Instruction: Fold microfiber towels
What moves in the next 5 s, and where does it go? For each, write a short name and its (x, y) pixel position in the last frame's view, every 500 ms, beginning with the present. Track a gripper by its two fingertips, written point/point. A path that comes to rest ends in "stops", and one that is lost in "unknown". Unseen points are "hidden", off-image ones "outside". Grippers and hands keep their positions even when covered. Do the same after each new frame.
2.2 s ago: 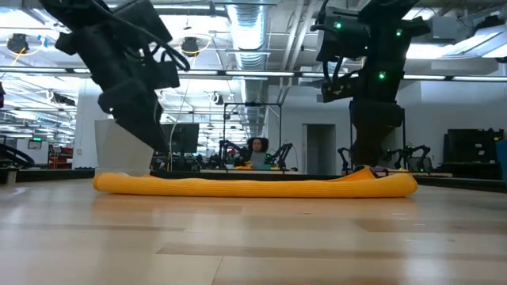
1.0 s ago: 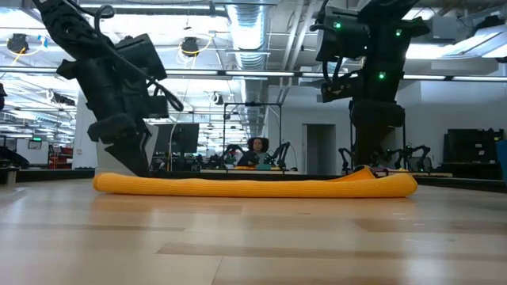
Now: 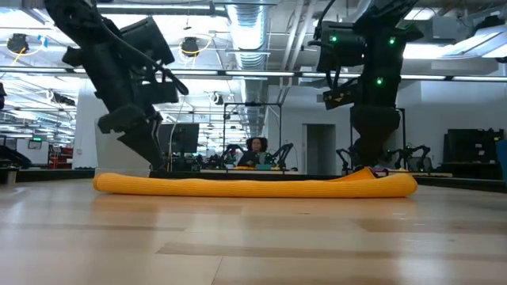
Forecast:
orange microfiber towel: (255, 186) (253, 186) (250, 186) (246, 186) (246, 186) (242, 183) (233, 180) (223, 178) (221, 180) (232, 178) (231, 181)
robot's left gripper: (161, 165)/(160, 166) (155, 187)/(151, 189) (155, 178)/(155, 178) (148, 179)/(148, 179) (149, 178)/(149, 178) (149, 171)/(149, 171) (136, 162)/(136, 162) (135, 138)/(135, 138) (122, 157)/(122, 157) (121, 161)/(120, 163) (126, 157)/(123, 162)
robot's right gripper: (364, 166)/(365, 160) (363, 166)/(364, 160) (363, 166)/(364, 160) (351, 167)/(354, 163) (356, 181)/(356, 178) (343, 164)/(343, 164) (335, 167)/(335, 166) (325, 164)/(325, 163) (322, 170)/(322, 169) (318, 163)/(323, 158) (312, 126)/(320, 125)

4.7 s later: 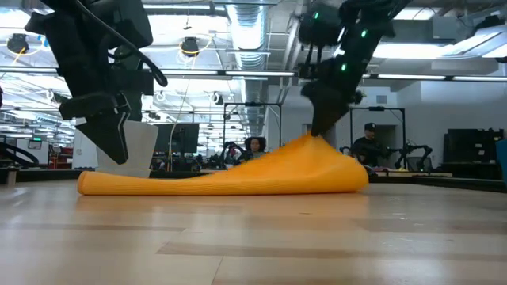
orange microfiber towel: (239, 176) (225, 184) (225, 184) (219, 185) (204, 185) (196, 185) (199, 185) (199, 186) (198, 186) (201, 187) (209, 187)
robot's left gripper: (123, 159)/(120, 163) (124, 158)/(121, 163) (165, 108)/(170, 102) (163, 176)/(164, 176) (125, 195)/(124, 196) (107, 190)/(104, 192) (96, 194)/(92, 196) (123, 167)/(120, 169) (146, 164)/(144, 167) (138, 179)/(136, 181) (143, 176)/(142, 178)
robot's right gripper: (312, 139)/(320, 135) (312, 149)/(321, 145) (308, 143)/(319, 142) (345, 155)/(345, 155) (363, 179)/(364, 179) (319, 166)/(320, 166) (341, 197)/(342, 197) (333, 137)/(334, 137) (322, 189)/(323, 189) (313, 151)/(314, 151) (321, 186)/(323, 185)

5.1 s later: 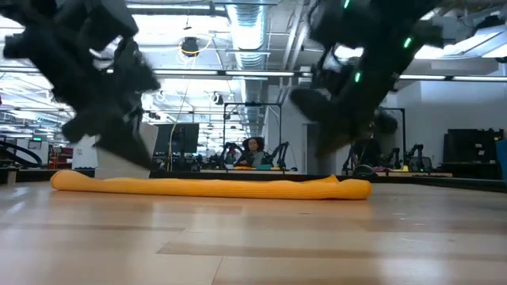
orange microfiber towel: (211, 188) (211, 188) (212, 188) (214, 188) (218, 188) (220, 188) (221, 188) (222, 188) (223, 187) (221, 186) (209, 182)
robot's left gripper: (149, 170)/(148, 172) (199, 95)/(198, 93) (252, 135)/(254, 133) (272, 202)/(273, 202) (271, 141)/(271, 141) (267, 198)/(267, 198) (269, 200)/(269, 200) (269, 202)/(269, 202) (268, 202)/(268, 202) (257, 170)/(257, 170) (258, 202)/(258, 202)
robot's right gripper: (318, 165)/(319, 165) (338, 184)/(339, 184) (347, 194)/(347, 194) (349, 177)/(350, 177) (346, 194)/(347, 194) (353, 166)/(354, 165) (377, 182)/(371, 172) (383, 199)/(374, 188) (386, 202)/(385, 200) (380, 187)/(380, 187) (314, 146)/(314, 146)

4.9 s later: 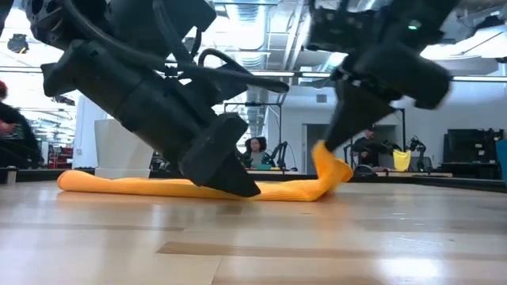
orange microfiber towel: (211, 184) (204, 177) (208, 176) (203, 174) (196, 175) (193, 177) (191, 179) (191, 180) (191, 182) (190, 182) (185, 183)
robot's left gripper: (254, 199)/(254, 199) (260, 201)/(260, 201) (262, 192)/(262, 192) (199, 161)/(199, 161) (181, 180)/(181, 180) (184, 179)/(184, 179) (185, 178)/(185, 178) (176, 152)/(176, 152) (217, 110)/(217, 110) (218, 151)/(218, 151) (207, 157)/(207, 157)
robot's right gripper: (329, 152)/(329, 152) (266, 125)/(266, 125) (241, 137)/(241, 137) (228, 128)/(228, 127) (214, 160)/(215, 160) (205, 161)/(205, 160) (202, 172)/(204, 171) (195, 168)/(203, 162) (260, 117)/(260, 116) (321, 187)/(317, 179) (259, 151)/(261, 147)

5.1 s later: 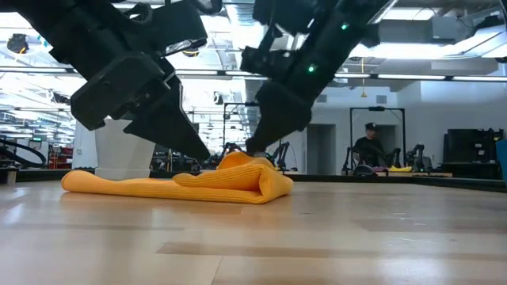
orange microfiber towel: (184, 183) (184, 183) (184, 183) (183, 184) (182, 185) (180, 186) (179, 186) (178, 187) (177, 187) stops
robot's left gripper: (205, 158)/(205, 158) (187, 112)/(187, 112) (234, 131)/(234, 131) (243, 163)/(243, 163) (225, 183)/(225, 183) (227, 162)/(227, 162) (240, 132)/(240, 132) (219, 199)/(219, 199) (217, 200)/(217, 200) stops
robot's right gripper: (249, 150)/(252, 146) (244, 130)/(249, 128) (251, 165)/(256, 160) (251, 173)/(257, 168) (262, 169)/(268, 164) (275, 193)/(280, 188) (271, 144)/(277, 141) (277, 193)/(283, 188) (272, 137)/(277, 133) (216, 164)/(223, 160) (218, 189)/(224, 185)

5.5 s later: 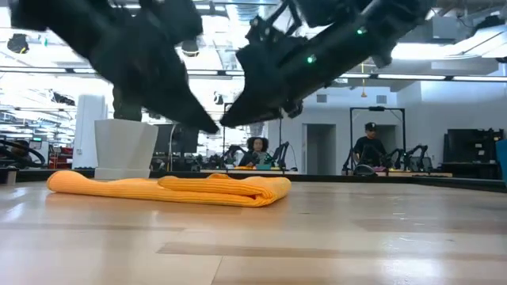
orange microfiber towel: (172, 189) (172, 190) (170, 190) (167, 191) (160, 191) (157, 191) (157, 191) (153, 190) (143, 191) stops
robot's left gripper: (218, 139)/(218, 139) (152, 112)/(152, 112) (101, 147)/(101, 147) (93, 194)/(93, 194) (65, 159)/(65, 159) (60, 178)/(60, 178) (49, 195)/(49, 195) (50, 193)/(50, 193) (53, 113)/(53, 113) (17, 180)/(36, 176) (31, 194)/(55, 186)
robot's right gripper: (223, 126)/(230, 126) (174, 185)/(185, 183) (170, 194)/(182, 192) (171, 192)/(183, 189) (173, 195)/(185, 192) (174, 195)/(185, 192) (174, 194)/(185, 191) (137, 147)/(150, 149) (148, 193)/(161, 191) stops

